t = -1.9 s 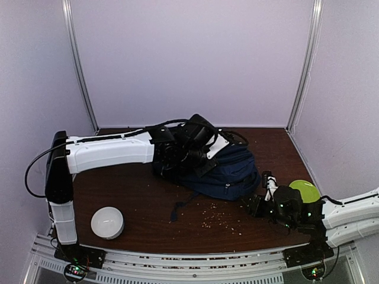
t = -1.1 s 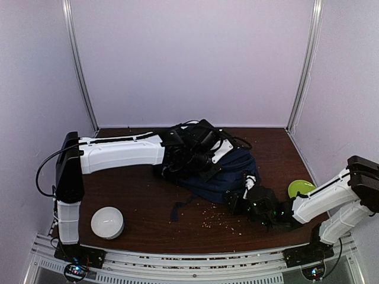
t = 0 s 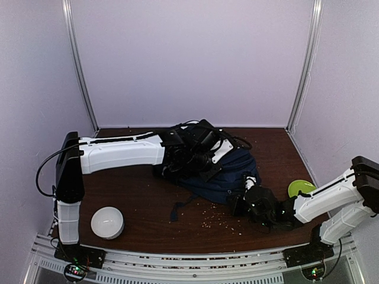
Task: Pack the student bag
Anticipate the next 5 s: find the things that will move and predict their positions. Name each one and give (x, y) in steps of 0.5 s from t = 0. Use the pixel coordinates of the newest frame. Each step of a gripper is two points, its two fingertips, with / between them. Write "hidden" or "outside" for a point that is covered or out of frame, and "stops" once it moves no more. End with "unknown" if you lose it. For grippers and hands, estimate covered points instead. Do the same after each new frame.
navy blue backpack: (208, 164) (208, 164) (209, 164) (208, 165) (203, 167) (200, 168) (200, 169) (200, 169) (199, 170) stops
left gripper: (215, 176)/(221, 169) (214, 180)/(221, 174) (213, 186)/(220, 180) (205, 193)/(212, 186) (192, 198)/(199, 190) (183, 202)/(189, 194) (181, 203)/(188, 194) (179, 204)/(185, 195) (176, 205)/(182, 196) (174, 207)/(180, 198) (165, 203)/(170, 192)
right gripper: (228, 201)/(229, 196) (239, 200)/(240, 195) (249, 197)/(251, 193) (247, 196)/(249, 191) (240, 200)/(241, 195) (236, 203)/(237, 198) (238, 205)/(239, 200) (240, 205)/(241, 200) (241, 201)/(242, 196) (241, 199)/(242, 194) (240, 188)/(241, 183)

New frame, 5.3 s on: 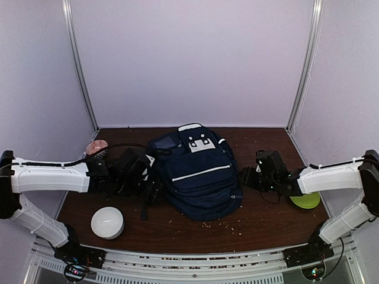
left gripper: (157, 198)/(161, 185) (160, 179)/(163, 165) (165, 162)/(166, 147) (166, 162)/(169, 149) (182, 178)/(188, 167) (194, 191)/(201, 182) (201, 196)/(208, 188) (196, 193)/(203, 184) (192, 190)/(199, 181) (187, 186)/(194, 178) (183, 183)/(190, 175)
right gripper: (239, 177)/(240, 172) (234, 178)/(236, 171) (230, 177)/(233, 168) (229, 174)/(233, 164) (216, 178)/(219, 168) (237, 189)/(237, 180) (245, 200)/(243, 191) (238, 200)/(237, 192) (231, 200)/(230, 192) (224, 200)/(224, 193) (217, 200)/(217, 193)

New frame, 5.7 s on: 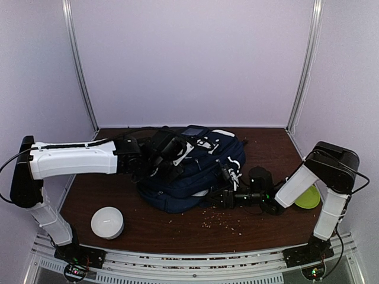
left gripper: (176, 179)/(183, 170) (176, 179)/(183, 171) (176, 179)/(183, 171) (176, 179)/(182, 171) (177, 180)/(183, 171) (180, 182)/(187, 174) (184, 184)/(191, 175) (186, 183)/(193, 174) (169, 171)/(176, 158) (151, 176)/(155, 162) (150, 178)/(153, 166)
right gripper: (207, 199)/(208, 194) (208, 196)/(209, 191) (208, 194)/(210, 190) (208, 195)/(209, 191) (208, 196)/(209, 191) (211, 201)/(213, 196) (201, 207)/(202, 202) (182, 211)/(184, 207) (180, 211)/(181, 206) (179, 211)/(181, 206) (169, 212)/(171, 207)

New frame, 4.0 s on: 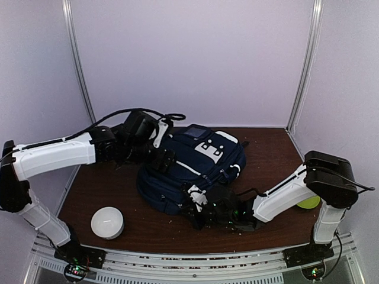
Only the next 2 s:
left gripper: (168, 170)/(175, 157) (150, 176)/(154, 162) (150, 178)/(153, 166) (147, 174)/(150, 161) (137, 150)/(141, 137)
right gripper: (179, 211)/(181, 206) (179, 211)/(181, 206) (169, 212)/(170, 207) (169, 211)/(170, 203) (221, 179)/(217, 160)

